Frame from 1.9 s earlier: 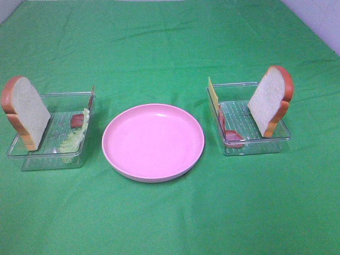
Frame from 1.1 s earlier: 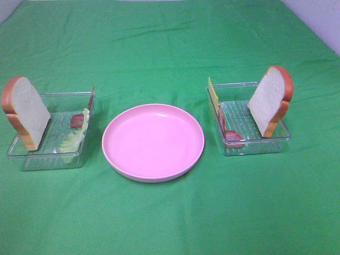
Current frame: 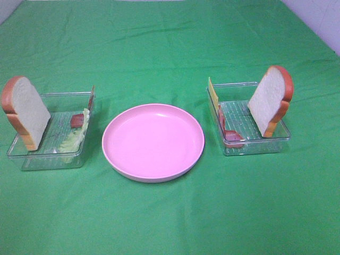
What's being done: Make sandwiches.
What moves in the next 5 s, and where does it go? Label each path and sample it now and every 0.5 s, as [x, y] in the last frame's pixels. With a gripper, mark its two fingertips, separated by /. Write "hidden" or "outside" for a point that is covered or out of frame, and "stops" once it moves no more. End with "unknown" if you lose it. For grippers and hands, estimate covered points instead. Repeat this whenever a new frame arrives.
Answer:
white bread slice: [25, 113] [25, 113] [25, 113] [25, 113] [26, 113] [26, 110] [18, 76] [15, 43] [86, 37] [146, 98] [160, 127]
left gripper: outside outside outside [0, 81]/[3, 82] [1, 98]/[36, 99] [6, 101]/[24, 102] outside outside [56, 20]/[68, 17] [122, 87]/[136, 86] [138, 114]/[154, 113]

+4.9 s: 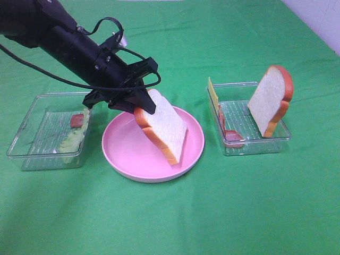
white bread slice: [160, 126] [158, 132] [155, 134] [150, 140] stops
pale green lettuce leaf: [75, 138] [75, 138] [75, 138] [75, 138] [75, 138] [75, 138] [75, 138] [75, 138] [75, 138] [79, 131] [107, 116]
left gripper: [139, 113]/[153, 113] [133, 120]/[159, 114] [126, 120]/[158, 111] [112, 97]/[146, 91] [95, 75]/[132, 75] [57, 94]/[100, 99] [54, 122]/[95, 129] [69, 130]/[96, 134] [79, 131]/[91, 133] [85, 124]/[89, 125] [105, 109]/[109, 108]

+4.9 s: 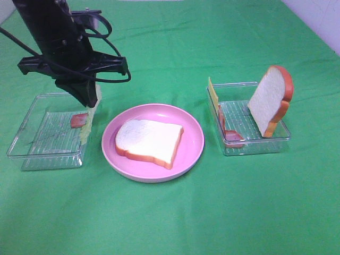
pale green lettuce leaf: [90, 114] [155, 122] [166, 130] [153, 137] [149, 141] stops
bacon strip: [84, 112] [84, 112] [84, 112] [84, 112] [84, 112] [84, 112] [84, 112] [84, 112] [83, 111] [94, 84] [143, 86]
left gripper: [90, 107]/[93, 107] [146, 114]/[150, 113] [151, 122]/[156, 121] [130, 119]/[143, 119] [107, 98]/[141, 100] [87, 97]/[122, 99] [70, 95]/[106, 98] [79, 99]/[99, 101] [85, 100]/[91, 101] [91, 72]/[95, 72] [136, 73]/[140, 72]

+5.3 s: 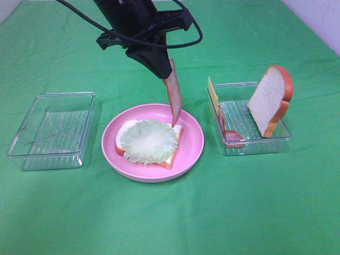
bacon strip: [173, 92] [160, 118] [151, 120] [134, 129] stops
left gripper: [164, 79]/[168, 77] [146, 107]/[150, 106] [134, 108]/[139, 108] [120, 108]/[149, 112] [110, 90]/[145, 94] [82, 10]/[125, 11] outside outside outside outside outside

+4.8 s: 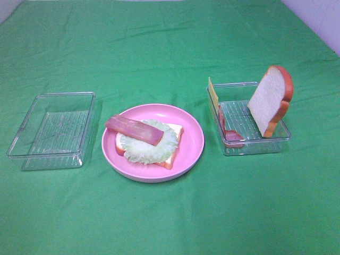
bacon strip: [228, 130] [228, 130] [228, 130] [228, 130] [228, 130] [229, 130] [227, 116] [185, 90] [139, 79] [112, 113] [136, 135]
right gripper: outside [325, 76]/[339, 78] [273, 78]/[304, 78] [224, 98]/[257, 95] [210, 115]/[238, 111] [219, 121]/[228, 118] [224, 109]/[228, 107] [184, 77]/[188, 78] [139, 62]/[143, 65] [112, 98]/[116, 101] [142, 120]/[153, 120]

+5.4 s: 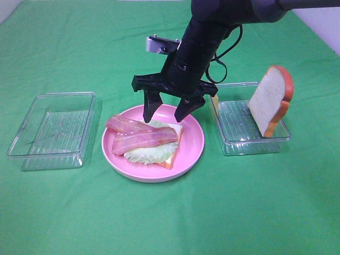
yellow cheese slice: [213, 97] [213, 97] [213, 97] [213, 97] [217, 99] [200, 86] [155, 99] [133, 125] [136, 130] [139, 135] [140, 138]
right gripper: [147, 122]/[178, 122] [171, 106]/[201, 103] [195, 89]/[220, 86] [205, 99]/[222, 95] [216, 97]/[219, 96] [198, 81]/[201, 81] [155, 90]/[158, 91] [138, 109]/[145, 109] [159, 95]/[176, 92] [180, 81]/[208, 75] [192, 73]/[227, 64]

